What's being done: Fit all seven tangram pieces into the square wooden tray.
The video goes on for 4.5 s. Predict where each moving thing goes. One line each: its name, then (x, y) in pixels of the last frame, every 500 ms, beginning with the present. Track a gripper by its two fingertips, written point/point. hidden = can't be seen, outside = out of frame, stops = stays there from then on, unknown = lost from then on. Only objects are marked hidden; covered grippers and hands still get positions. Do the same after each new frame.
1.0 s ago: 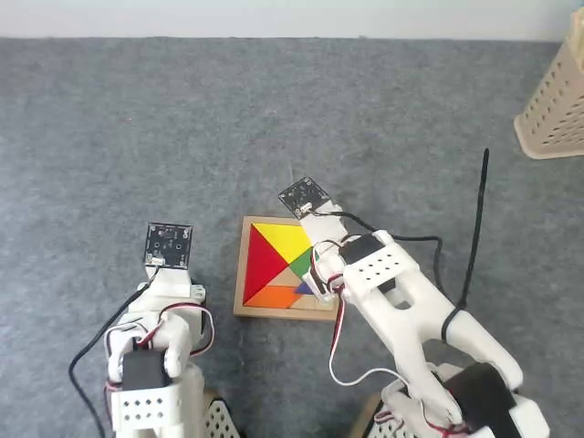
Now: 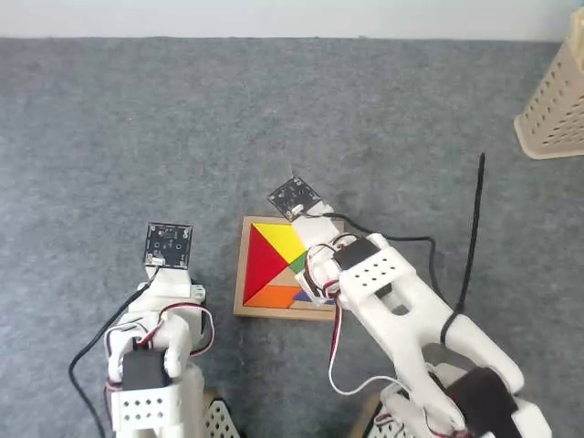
right gripper: (315, 273)/(321, 268) (312, 272)/(318, 267) (308, 271)/(315, 266) (308, 270)/(314, 266) (300, 287)/(307, 282) (318, 275)/(324, 271) (309, 286)/(315, 281) (323, 272)/(330, 268) (384, 276)/(391, 274) (400, 283)/(407, 281)

